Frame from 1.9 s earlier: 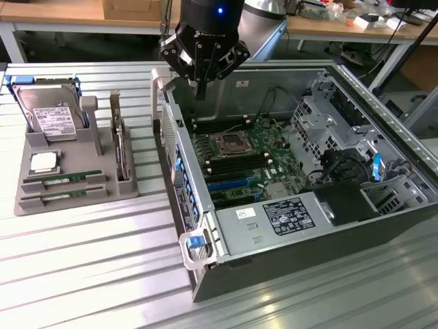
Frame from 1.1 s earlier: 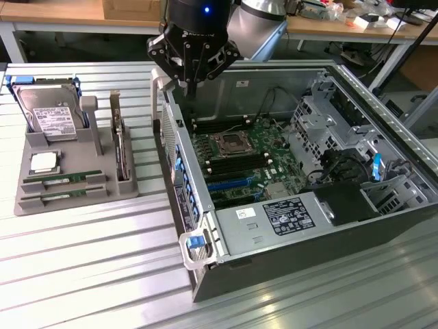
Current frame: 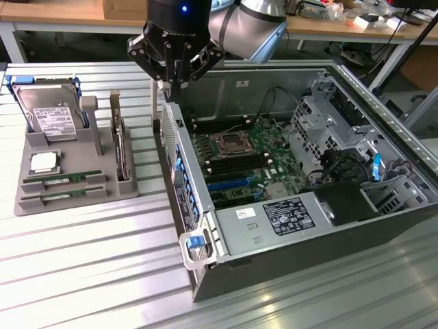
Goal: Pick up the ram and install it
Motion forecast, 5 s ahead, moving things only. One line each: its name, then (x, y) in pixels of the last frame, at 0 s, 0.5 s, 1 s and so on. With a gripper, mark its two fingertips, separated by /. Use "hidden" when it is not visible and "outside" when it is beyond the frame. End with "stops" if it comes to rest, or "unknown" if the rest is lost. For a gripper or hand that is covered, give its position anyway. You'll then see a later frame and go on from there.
gripper: (175, 99)/(175, 99) (171, 99)/(170, 99) (161, 100)/(161, 100) (155, 100)/(155, 100) (146, 100)/(146, 100) (140, 101)/(140, 101) (130, 102)/(129, 102) (119, 102)/(119, 102) (107, 103)/(107, 103) (94, 104)/(94, 104) (84, 104)/(83, 104)

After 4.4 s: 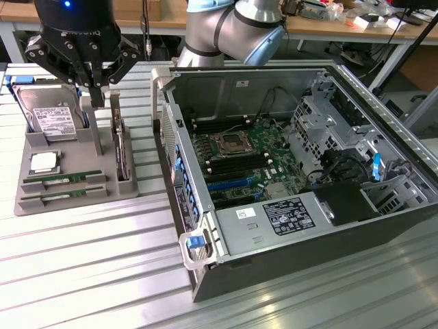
gripper: (97, 104)/(97, 104) (85, 104)/(84, 104) (75, 105)/(75, 105) (69, 105)/(68, 105) (69, 105)/(68, 105) (69, 105)/(68, 105) (68, 106)/(67, 106) (68, 109)/(67, 109) (68, 114)/(68, 114) (68, 118)/(68, 118) (69, 122)/(68, 122)

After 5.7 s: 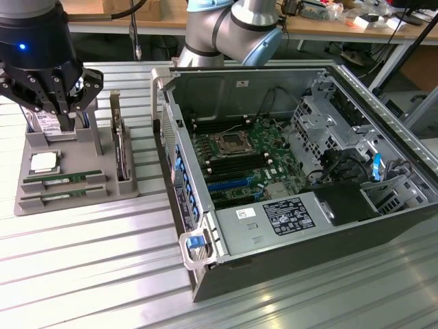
gripper: (69, 128)/(69, 128) (69, 132)/(69, 132) (70, 134)/(69, 135) (70, 137)/(70, 137) (71, 140)/(71, 140) stops

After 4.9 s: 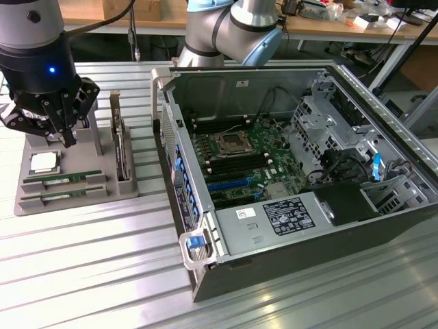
gripper: (69, 142)/(69, 143) (69, 143)/(68, 143) (68, 143)/(68, 143) (68, 144)/(67, 144) (67, 144)/(67, 145) (67, 145)/(67, 145) (67, 146)/(67, 146) (67, 147)/(67, 147) (67, 148)/(67, 148) (67, 148)/(67, 148) (66, 144)/(67, 152)

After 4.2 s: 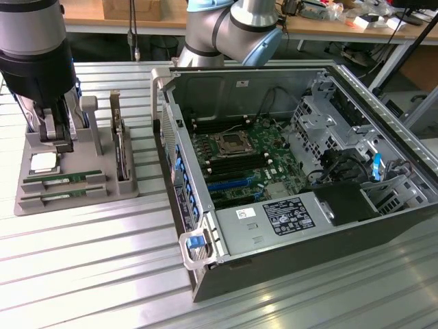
gripper: (67, 148)/(67, 148) (67, 148)/(67, 148) (66, 144)/(67, 153) (67, 145)/(68, 155) (68, 149)/(69, 159) (70, 153)/(71, 163) (71, 157)/(72, 166) (72, 161)/(73, 170) (73, 164)/(74, 173) (72, 167)/(73, 176) (72, 172)/(73, 181)

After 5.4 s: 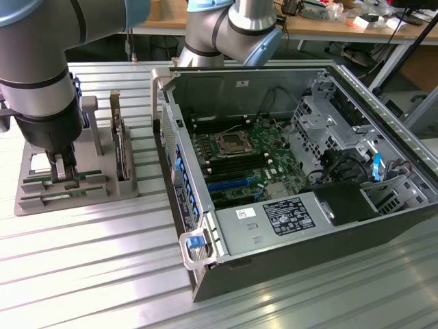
gripper: (72, 175)/(73, 185) (72, 179)/(73, 188) (72, 182)/(73, 191) (69, 185)/(70, 194) (67, 186)/(68, 195) (67, 187)/(68, 196) (67, 191)/(68, 193) (67, 191)/(68, 193) (67, 190)/(67, 191) stops

